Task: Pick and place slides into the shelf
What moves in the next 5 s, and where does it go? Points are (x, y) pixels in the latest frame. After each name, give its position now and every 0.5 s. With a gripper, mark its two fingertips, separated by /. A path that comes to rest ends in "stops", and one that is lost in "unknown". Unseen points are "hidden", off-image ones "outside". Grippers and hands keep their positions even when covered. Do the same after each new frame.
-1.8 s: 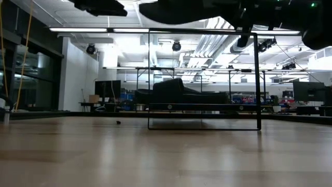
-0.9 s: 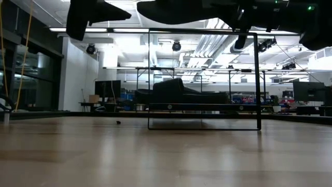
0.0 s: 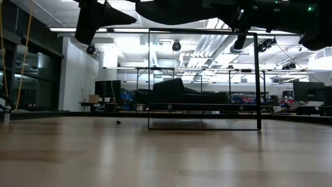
black slide sandal: (183, 8) (165, 1) (162, 4) (158, 6) (158, 7) (158, 11) (157, 16) (159, 22) (174, 32) (176, 43) (177, 54)
robot's left gripper: (139, 2)/(137, 22) (143, 4)/(141, 19) (139, 10)/(137, 21) (137, 17)/(137, 19) (137, 18)/(137, 20) (137, 18)/(137, 20) (136, 22)/(136, 24) (138, 23)/(138, 24) (145, 27)/(144, 28) (152, 37)/(151, 38) (153, 47)/(153, 48)
robot's right gripper: (210, 5)/(210, 8) outside outside/(189, 1) (189, 0)/(188, 3) outside/(188, 4) outside/(189, 10) (192, 12)/(198, 23) (208, 12)/(214, 21) (223, 10)/(224, 21) (223, 7)/(224, 18) (223, 6)/(223, 18)

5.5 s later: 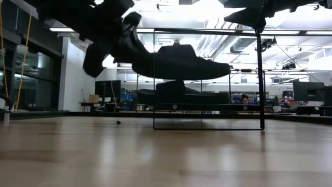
black slide sandal: (179, 65) (189, 73) (193, 81) (190, 85) (189, 86) (189, 87) (189, 91) stops
robot's left gripper: (154, 60)/(154, 61) (165, 60)/(164, 61) (161, 67)/(161, 68) (158, 75)/(157, 76) (158, 79)/(157, 80) (159, 78)/(157, 81) (154, 86)/(145, 95) (152, 89)/(139, 102) (145, 87)/(132, 97) (142, 56)/(130, 62) (142, 33)/(134, 30)

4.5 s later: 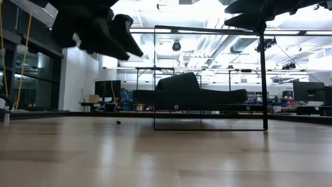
robot's left gripper: (142, 56)/(130, 62) (142, 33)/(134, 30) (142, 25)/(136, 18) (169, 22)/(168, 15) (153, 25)/(154, 21) (132, 29)/(132, 24) (114, 21)/(112, 14) (98, 17)/(94, 8) (88, 22)/(83, 13) (85, 27)/(81, 19) (88, 30)/(83, 22)
robot's right gripper: (223, 12)/(224, 23) (222, 9)/(223, 19) (222, 9)/(223, 17) (219, 3)/(221, 13) (214, 5)/(214, 16) outside/(223, 8) outside/(250, 1) outside/(265, 2) outside/(264, 7) outside/(262, 11) (265, 7)/(259, 19)

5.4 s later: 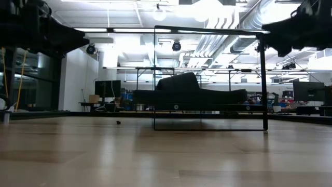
robot's left gripper: (89, 41)/(86, 35) (89, 44)/(86, 40) (88, 42)/(81, 38) (88, 44)/(80, 41) (87, 46)/(78, 44) stops
robot's right gripper: (260, 27)/(255, 35) (260, 44)/(255, 49) (265, 43)/(256, 48) (263, 56)/(255, 59) (266, 43)/(257, 48) stops

